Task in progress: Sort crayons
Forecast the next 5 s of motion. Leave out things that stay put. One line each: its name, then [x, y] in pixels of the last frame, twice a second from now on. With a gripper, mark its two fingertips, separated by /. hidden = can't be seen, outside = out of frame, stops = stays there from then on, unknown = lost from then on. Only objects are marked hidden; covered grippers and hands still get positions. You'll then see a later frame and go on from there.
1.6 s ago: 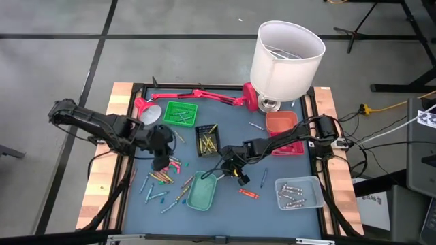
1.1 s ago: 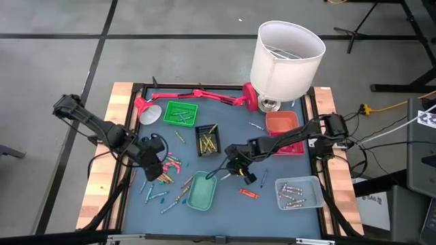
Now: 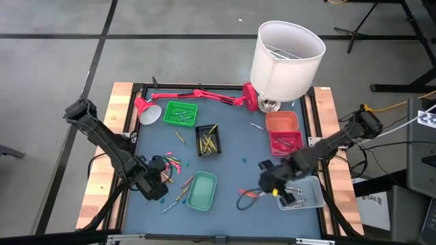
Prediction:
robot's left gripper: [157, 179]/[159, 181] [157, 179]/[159, 181] [154, 182]/[155, 185] [154, 186]/[156, 189] [158, 192]/[159, 195] [160, 192]/[161, 195] [165, 191]/[166, 194] [167, 189]/[168, 191] [167, 189]/[168, 191] [167, 189]/[167, 190] [170, 191]/[170, 191]
robot's right gripper: [267, 191]/[267, 191] [292, 187]/[292, 187] [293, 189]/[293, 188] [292, 193]/[292, 187] [288, 199]/[288, 193] [282, 198]/[282, 192] [280, 197]/[280, 191] [279, 196]/[279, 190] [279, 195]/[279, 189] [278, 195]/[278, 189] [271, 197]/[271, 190]

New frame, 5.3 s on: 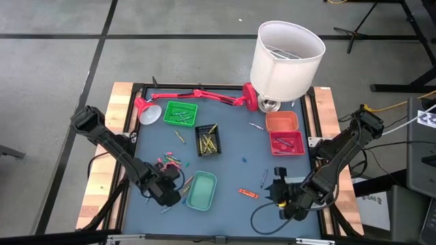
robot's left gripper: [176, 185]/[176, 185] [188, 156]/[188, 156] [192, 112]/[192, 112] [185, 97]/[186, 98] stops
robot's right gripper: [265, 196]/[265, 190] [256, 182]/[256, 176] [249, 165]/[250, 160] [246, 145]/[248, 140] [247, 129]/[250, 125] [249, 123]/[253, 119] [249, 128]/[252, 125] [249, 127]/[252, 124] [250, 125]/[253, 122] [251, 125]/[255, 121] [250, 130]/[253, 127]

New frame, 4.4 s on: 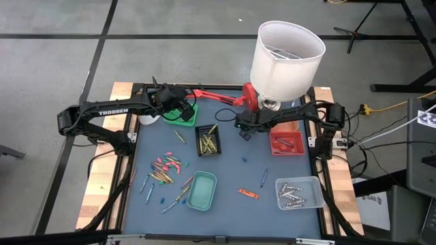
white crayon: hidden hidden hidden [254, 132] [250, 152] [245, 172] hidden hidden hidden hidden hidden
robot's left gripper: [185, 97]/[187, 100] [185, 98]/[187, 100] [185, 98]/[187, 100] [185, 98]/[187, 100] [185, 98]/[187, 100] [185, 98]/[187, 100] [185, 99]/[187, 101] [188, 103]/[189, 105] [196, 123]/[197, 126] [183, 164]/[183, 167] [169, 190]/[169, 193]
robot's right gripper: [252, 124]/[255, 121] [250, 129]/[254, 126] [251, 132]/[252, 131] [251, 132]/[251, 132] [246, 150]/[246, 149] [240, 172]/[240, 172] [254, 188]/[254, 188] [276, 195]/[276, 194] [291, 192]/[291, 192] [289, 191]/[289, 190] [288, 193]/[288, 188]

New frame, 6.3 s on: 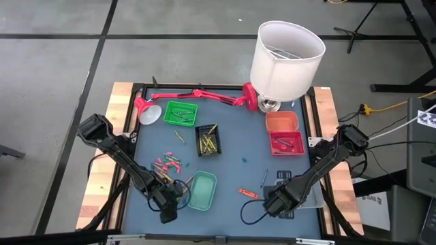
robot's left gripper: [172, 204]/[173, 208] [175, 204]/[176, 207] [175, 204]/[175, 204] [178, 202]/[178, 202] [190, 187]/[190, 187] [202, 147]/[202, 148] [199, 118]/[199, 118] [190, 104]/[190, 105] [187, 100]/[189, 104] stops
robot's right gripper: [282, 199]/[282, 193] [282, 200]/[282, 193] [282, 200]/[282, 193] [277, 199]/[276, 192] [265, 188]/[264, 182] [257, 183]/[257, 176] [248, 178]/[249, 171] [241, 190]/[241, 183] [245, 203]/[246, 196] [245, 200]/[246, 193] [245, 197]/[246, 191]

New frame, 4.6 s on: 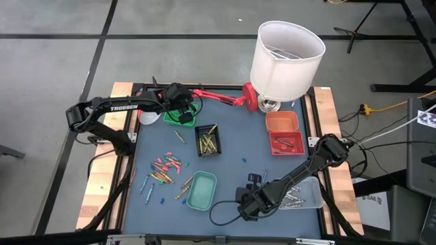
robot's left gripper: [187, 101]/[189, 104] [187, 101]/[189, 104] [187, 101]/[189, 104] [187, 101]/[189, 104] [187, 101]/[189, 104] [187, 101]/[189, 104] [188, 101]/[189, 104] [188, 100]/[189, 103] [183, 105]/[185, 109] [184, 129]/[185, 133] [184, 141]/[184, 145]
robot's right gripper: [244, 199]/[245, 193] [246, 197]/[247, 191] [247, 199]/[248, 193] [247, 199]/[248, 192] [248, 196]/[249, 190] [248, 195]/[249, 189] [249, 194]/[250, 190] [249, 191]/[249, 190] [252, 173]/[252, 172] [267, 141]/[267, 141] [285, 128]/[286, 128]

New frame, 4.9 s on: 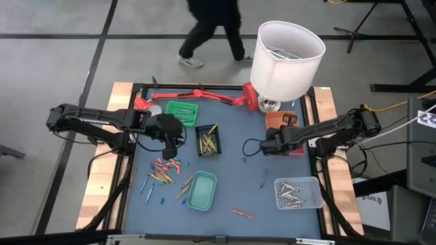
robot's left gripper: [184, 140]/[184, 143] [181, 155]/[181, 159] [174, 174]/[175, 178] [178, 196]/[179, 200] [180, 197]/[181, 200] [181, 193]/[183, 197] [183, 194]/[185, 197] [182, 193]/[183, 194] [181, 192]/[181, 192] [179, 180]/[179, 181] [194, 157]/[194, 157]
robot's right gripper: [284, 130]/[284, 129] [287, 125]/[288, 124] [285, 124]/[285, 124] [284, 126]/[286, 122] [281, 127]/[283, 122] [281, 127]/[283, 122] [281, 127]/[283, 122] [281, 127]/[283, 122] [282, 126]/[284, 121] [273, 135]/[275, 130] [257, 149]/[259, 144]

